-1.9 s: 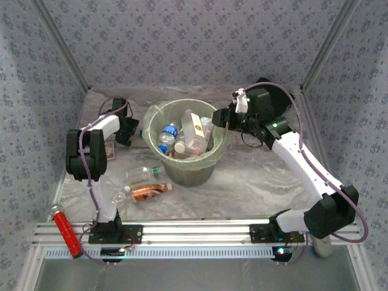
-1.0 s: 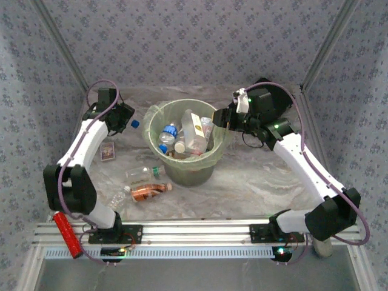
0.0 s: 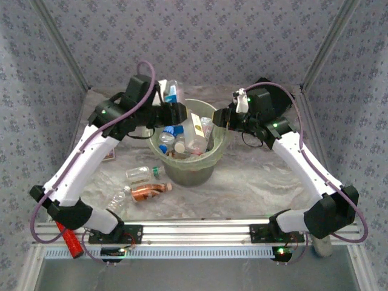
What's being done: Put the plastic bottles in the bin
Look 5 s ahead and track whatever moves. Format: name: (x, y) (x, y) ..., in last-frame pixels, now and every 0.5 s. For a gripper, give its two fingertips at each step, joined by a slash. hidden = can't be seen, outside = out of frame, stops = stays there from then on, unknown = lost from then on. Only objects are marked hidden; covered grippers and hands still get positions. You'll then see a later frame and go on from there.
blue-capped water bottle: (174, 106) (174, 114) (173, 123) stops
clear bottle with green label: (144, 174) (144, 174) (144, 174) (144, 174) (144, 174) (144, 174) (143, 173) (142, 173) (140, 170) (131, 159) (121, 116)
orange-labelled bottle: (150, 192) (150, 192) (150, 192) (150, 192) (150, 192) (150, 192) (152, 191) (155, 190) (157, 191) (157, 200) (157, 201)
robot's left gripper: (172, 116)/(184, 114) (172, 129)/(188, 128) (166, 122)/(181, 122) (166, 124)/(178, 124) (138, 110)/(159, 108) (109, 169)/(126, 156) (131, 192)/(141, 176) (136, 182)/(144, 167) (136, 180)/(143, 166) (131, 166)/(138, 155) (116, 119)/(126, 111)

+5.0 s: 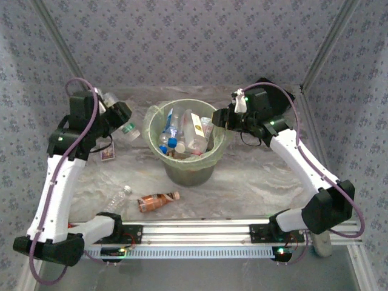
blue-capped water bottle: (173, 124) (173, 124) (175, 125) (177, 124) (184, 119) stops
clear bottle with green label: (121, 116) (156, 115) (158, 125) (161, 125) (166, 130) stops
orange-labelled bottle: (157, 201) (156, 197) (156, 196) (156, 196) (156, 196) (156, 196) (156, 196) (156, 196) (156, 195) (154, 192) (150, 188)
large bottle with white label: (193, 132) (193, 132) (194, 132) (196, 131) (203, 126) stops
robot's left gripper: (116, 118)/(127, 110) (151, 114)/(164, 112) (147, 115)/(165, 113) (151, 111)/(159, 110) (157, 117)/(164, 116) (153, 112)/(165, 111) (112, 149)/(130, 140) (131, 187)/(151, 181) (139, 195)/(162, 198) (138, 193)/(160, 199) (144, 191)/(162, 193)
robot's right gripper: (212, 118)/(222, 121) (210, 118)/(220, 120) (210, 113)/(222, 115) (209, 108)/(221, 109) (196, 115)/(208, 113) (200, 116)/(211, 113) (215, 107)/(227, 107) (227, 107)/(239, 109) (229, 107)/(241, 109) stops

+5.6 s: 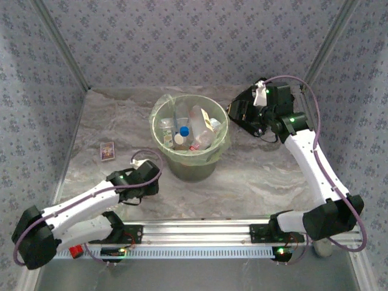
orange-labelled bottle: (145, 183) (133, 153) (155, 110) (167, 120) (172, 115) (181, 109) (199, 110) (203, 110) (202, 113) (200, 111) (196, 110)
robot's left gripper: (141, 187)/(153, 185) (128, 164)/(139, 159) (149, 123)/(161, 121) (163, 128)/(179, 125) (159, 122)/(173, 121) (168, 114)/(181, 114) (187, 109)/(196, 116) (188, 108)/(195, 119) (182, 100)/(192, 111) (183, 89)/(195, 99) (143, 97)/(164, 102)
robot's right gripper: (231, 109)/(242, 112) (230, 109)/(241, 112) (231, 108)/(241, 111) (231, 108)/(241, 111) (224, 102)/(235, 104) (219, 103)/(230, 104) (216, 102)/(227, 101) (206, 97)/(216, 94) (203, 104)/(212, 101) (204, 113)/(218, 108) (193, 101)/(205, 98)

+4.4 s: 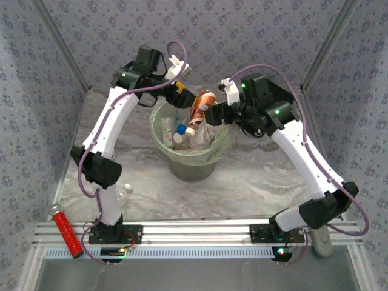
orange-labelled bottle: (201, 112) (197, 110) (193, 109) stops
robot's left gripper: (184, 90)/(195, 100) (153, 90)/(172, 97) (114, 151)/(138, 145) (111, 193)/(127, 174) (117, 200)/(120, 177) (119, 209)/(121, 187) (86, 159)/(101, 140) (60, 164)/(79, 149) (46, 179)/(58, 160) (47, 177)/(57, 160) (49, 169)/(57, 156)
robot's right gripper: (204, 115)/(216, 111) (196, 102)/(209, 98) (188, 104)/(200, 100) (191, 99)/(209, 95) (207, 92)/(225, 90) (212, 91)/(229, 90) (213, 90)/(230, 90) (212, 88)/(229, 87) (213, 92)/(231, 91) stops

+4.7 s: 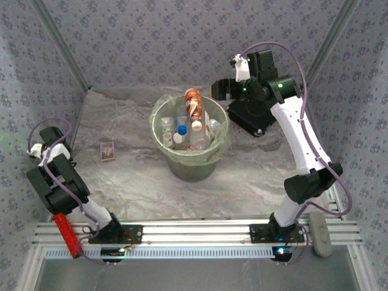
clear white-capped bottle: hidden hidden hidden hidden hidden hidden (113, 109) (156, 122) (165, 130) (172, 133) (174, 136)
robot's left gripper: (48, 174)/(57, 162) (56, 156)/(66, 143) (56, 177)/(68, 158) (50, 173)/(62, 158) (52, 167)/(60, 157) (74, 134)/(86, 126) (111, 104)/(120, 100) (144, 122)/(150, 121) (150, 128)/(157, 127) (164, 133)/(174, 133) (160, 122)/(177, 125)
robot's right gripper: (213, 92)/(231, 91) (211, 93)/(229, 92) (212, 91)/(229, 91) (213, 91)/(231, 91) (213, 92)/(231, 91) (213, 91)/(231, 90) (217, 92)/(235, 92) (218, 93)/(236, 93) (218, 94)/(236, 94) (207, 99)/(225, 97) (186, 100)/(205, 96)

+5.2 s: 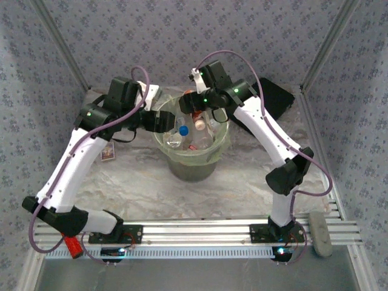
orange-labelled bottle: (195, 109) (203, 106) (206, 110) (209, 113) (211, 116) (212, 117) (213, 126) stops
robot's left gripper: (156, 118)/(173, 121) (150, 114)/(168, 117) (147, 118)/(165, 118) (139, 121)/(157, 119) (117, 121)/(140, 118) (90, 148)/(113, 139) (93, 152)/(114, 145) (98, 147)/(118, 141) (102, 141)/(122, 136) (108, 141)/(129, 138) (108, 140)/(129, 137)
robot's right gripper: (184, 105)/(200, 101) (193, 102)/(206, 99) (200, 111)/(213, 109) (193, 111)/(211, 109) (214, 97)/(236, 96) (259, 116)/(283, 120) (267, 142)/(289, 148) (264, 144)/(285, 148) (260, 138)/(282, 140) (264, 138)/(285, 141) (264, 138)/(285, 141)

